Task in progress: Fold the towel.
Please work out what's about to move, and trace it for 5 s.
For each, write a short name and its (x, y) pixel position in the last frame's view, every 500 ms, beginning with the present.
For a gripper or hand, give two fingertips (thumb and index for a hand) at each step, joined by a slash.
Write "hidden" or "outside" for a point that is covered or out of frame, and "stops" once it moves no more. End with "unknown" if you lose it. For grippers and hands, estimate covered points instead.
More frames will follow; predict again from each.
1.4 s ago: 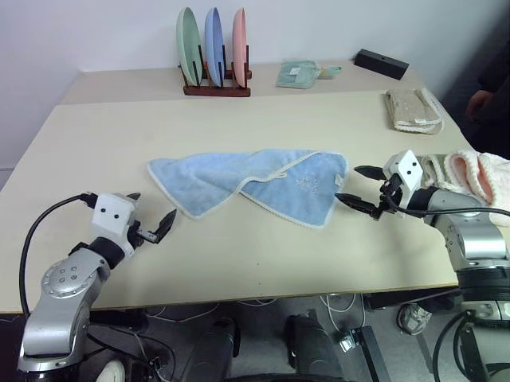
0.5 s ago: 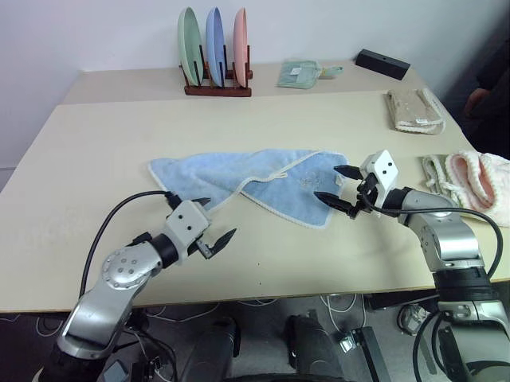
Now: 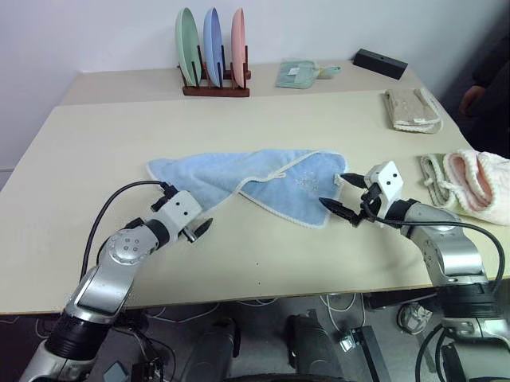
light blue towel: (255, 182) (253, 183) (250, 183) (250, 183) (206, 91) (221, 168) (227, 197) (226, 202) stops
left gripper: (190, 204)/(213, 218) (178, 205)/(193, 215) (166, 206)/(174, 211) (154, 204)/(156, 206) (95, 85)/(98, 88) (107, 193)/(110, 196) (111, 221)/(121, 228) (109, 214)/(127, 225) (107, 200)/(128, 213) (93, 187)/(120, 195) (193, 197)/(213, 213)
right gripper: (339, 175)/(319, 199) (333, 168)/(320, 184) (328, 160)/(322, 169) (325, 151)/(325, 154) (346, 56)/(345, 60) (344, 158)/(344, 162) (334, 178)/(333, 187) (323, 164)/(320, 180) (317, 148)/(311, 170) (348, 152)/(330, 176) (329, 190)/(321, 199)
human hand: (461, 103)/(461, 113) (461, 103)/(460, 112) (460, 102)/(459, 111) (461, 102)/(461, 111) outside (455, 98)/(455, 107) (454, 98)/(453, 107) (452, 97)/(451, 107) (453, 98)/(452, 107) (457, 100)/(456, 109) (460, 101)/(459, 110)

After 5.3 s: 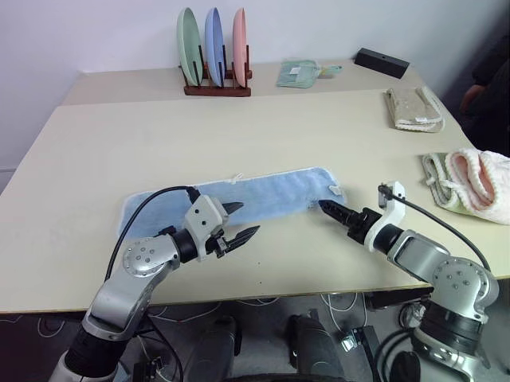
light blue towel: (230, 202) (253, 199) (266, 199) (262, 202) (259, 204) (259, 204) (259, 204) (259, 204) (247, 205) (199, 203) (226, 208)
left gripper: (244, 204)/(260, 226) (239, 208)/(256, 229) (237, 209)/(254, 230) (237, 208)/(254, 228) (233, 210)/(250, 230) (219, 221)/(238, 237) (196, 237)/(219, 238) (184, 236)/(201, 227) (170, 210)/(173, 213) (131, 177)/(134, 179) (245, 214)/(249, 216)
right gripper: (320, 200)/(319, 203) (353, 187)/(351, 191) (346, 184)/(345, 188) (298, 197)/(296, 204) (290, 192)/(287, 201) (294, 180)/(293, 183) (286, 178)/(282, 191) (281, 164)/(272, 193) (276, 177)/(268, 206) (279, 180)/(271, 208) (283, 182)/(274, 209)

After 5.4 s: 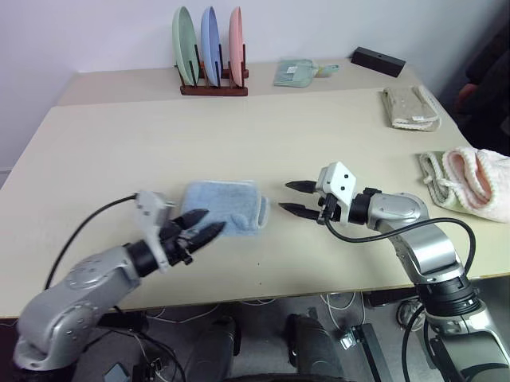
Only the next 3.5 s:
light blue towel: (226, 208) (225, 208) (224, 209) (249, 186) (281, 157) (344, 133) (376, 154) (386, 162)
left gripper: (209, 210)/(226, 223) (186, 189)/(189, 191) (190, 206)/(193, 208) (184, 202)/(187, 205) (190, 200)/(193, 203) (199, 199)/(202, 201) (215, 198)/(217, 200) (214, 195)/(217, 197)
right gripper: (284, 185)/(278, 204) (250, 184)/(247, 189) (259, 194)/(248, 209) (289, 167)/(276, 181) (311, 144)/(305, 152) (366, 127)/(364, 131) (410, 151)/(406, 156) (444, 153)/(437, 159)
human hand: (457, 102)/(457, 111) (462, 104)/(460, 113) (474, 109)/(471, 119) outside outside outside (467, 101)/(466, 110) (460, 98)/(458, 107)

